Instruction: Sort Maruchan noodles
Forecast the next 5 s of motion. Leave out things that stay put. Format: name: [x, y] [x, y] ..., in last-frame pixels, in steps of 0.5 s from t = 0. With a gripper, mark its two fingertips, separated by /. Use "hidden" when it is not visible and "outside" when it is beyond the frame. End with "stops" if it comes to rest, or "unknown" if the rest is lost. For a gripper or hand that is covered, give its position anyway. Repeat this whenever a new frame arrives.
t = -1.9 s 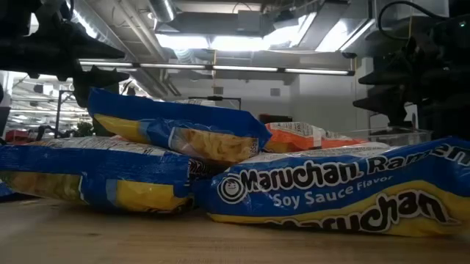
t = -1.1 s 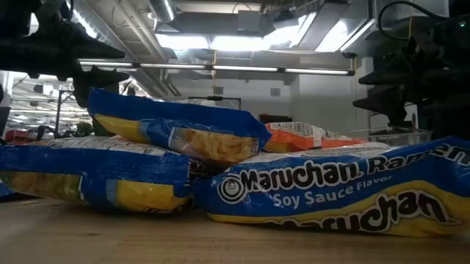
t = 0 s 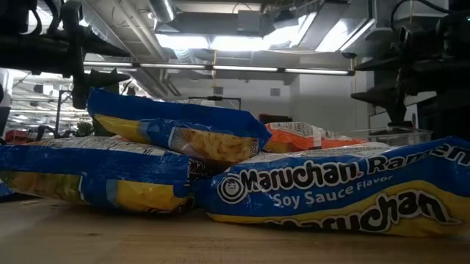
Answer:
robot's left gripper: [132, 78]/[133, 58] [126, 35]/[121, 13] [120, 16]/outside [139, 9]/outside [167, 34]/[173, 16] [170, 76]/[174, 60] [161, 78]/[164, 58] [142, 84]/[146, 62] [124, 103]/[129, 80] [118, 119]/[126, 97] [124, 123]/[132, 103]
robot's right gripper: [354, 70]/[353, 96] [353, 71]/[353, 97] [359, 39]/[352, 68] outside/[349, 27] [321, 39]/[318, 61] [286, 85]/[286, 98] [220, 76]/[227, 90] [187, 111]/[200, 129] [184, 132]/[197, 151] [177, 142]/[189, 163] [178, 146]/[182, 154]

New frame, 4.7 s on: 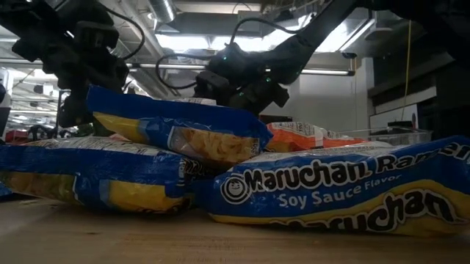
orange ramen packet: [151, 144] [146, 143] [148, 141] hidden [167, 115] [166, 111] [165, 111] [165, 109] [177, 100] [228, 72] [248, 93]
robot's left gripper: [117, 124]/[125, 103] [125, 124]/[134, 104] [121, 122]/[132, 100] [109, 141]/[126, 118] [139, 114]/[138, 86] [149, 117]/[140, 90] [151, 116]/[136, 84] [154, 113]/[146, 94] [164, 115]/[162, 98] [220, 67]/[220, 54] [242, 89]/[245, 82]
robot's right gripper: [176, 139]/[186, 162] [180, 152]/[181, 153] [179, 119]/[179, 119] [179, 104]/[179, 104] [176, 90]/[176, 90] [174, 80]/[174, 80] [172, 81]/[172, 81] [171, 83]/[171, 83] [191, 27]/[189, 50] outside outside

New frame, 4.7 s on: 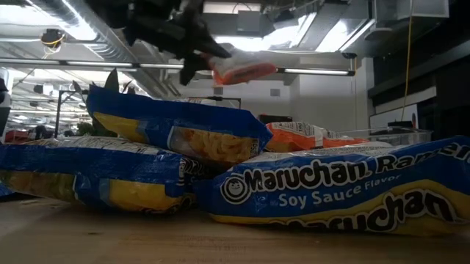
orange ramen packet: [239, 68] [253, 110] hidden hidden hidden hidden hidden hidden hidden hidden hidden
robot's left gripper: [229, 68]/[231, 60] [244, 111]/[247, 105] [241, 143]/[244, 138] [237, 137]/[244, 129] [246, 105]/[251, 97] [245, 135]/[249, 137] [234, 153]/[237, 154] [235, 137]/[239, 136] [242, 142]/[246, 142] [233, 157]/[237, 156] [242, 108]/[245, 101]
robot's right gripper: outside outside outside outside outside outside outside outside outside outside [308, 33]/[307, 46]

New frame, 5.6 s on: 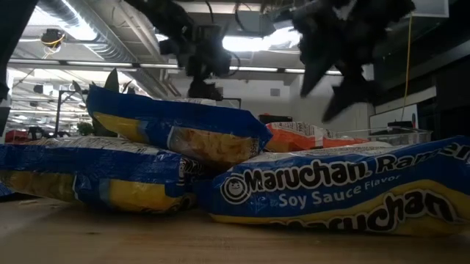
orange ramen packet: hidden hidden hidden hidden hidden hidden hidden [272, 97] [268, 101] [261, 109] [254, 116]
robot's left gripper: [220, 98]/[225, 75] [226, 137]/[237, 115] [233, 150]/[247, 128] [242, 164]/[257, 141] [244, 166]/[259, 142] [249, 157]/[260, 139] [257, 136]/[258, 132] [258, 105]/[258, 104] [255, 84]/[255, 84] [250, 92]/[250, 92] [244, 107]/[244, 107]
robot's right gripper: [304, 101]/[326, 123] [290, 106]/[321, 128] [292, 124]/[320, 150] [286, 140]/[313, 166] [275, 139]/[300, 166] [268, 133]/[293, 160] [263, 127]/[288, 156] [260, 98]/[281, 130] [278, 84]/[300, 115] [296, 83]/[319, 111] [297, 85]/[320, 113]

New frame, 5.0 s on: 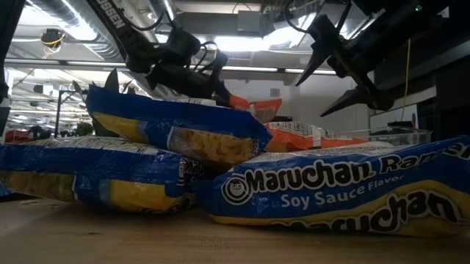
robot's left gripper: [244, 107]/[244, 107] [246, 102]/[246, 102] [244, 123]/[244, 123] [240, 130]/[240, 130] [241, 130]/[242, 130] [244, 127]/[244, 127] [241, 129]/[244, 127] [244, 125]/[252, 119] [248, 107]/[255, 100] [238, 73]/[243, 67] [215, 74]/[220, 69]
robot's right gripper: [297, 85]/[320, 113] [297, 85]/[320, 113] [297, 86]/[320, 113] [297, 87]/[320, 113] [297, 87]/[319, 113] [297, 87]/[320, 113] [300, 90]/[323, 116] [298, 88]/[320, 114] [282, 73]/[299, 98] [265, 83]/[269, 88] [265, 127]/[265, 128]

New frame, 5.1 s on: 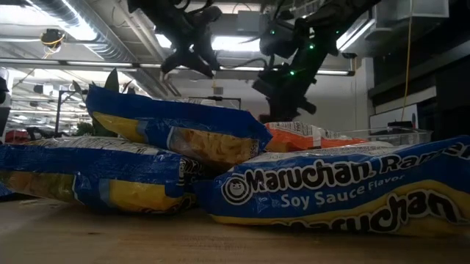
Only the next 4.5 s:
robot's left gripper: [214, 77]/[219, 72] [204, 82]/[209, 78] [201, 80]/[206, 76] [199, 81]/[204, 77] stops
robot's right gripper: [272, 132]/[272, 132] [266, 111]/[266, 111] [242, 111]/[242, 111] [246, 134]/[246, 134] [248, 115]/[248, 115] [244, 135]/[244, 135] [240, 116]/[240, 116] [237, 133]/[237, 133] [238, 148]/[238, 148] [260, 122]/[260, 122]

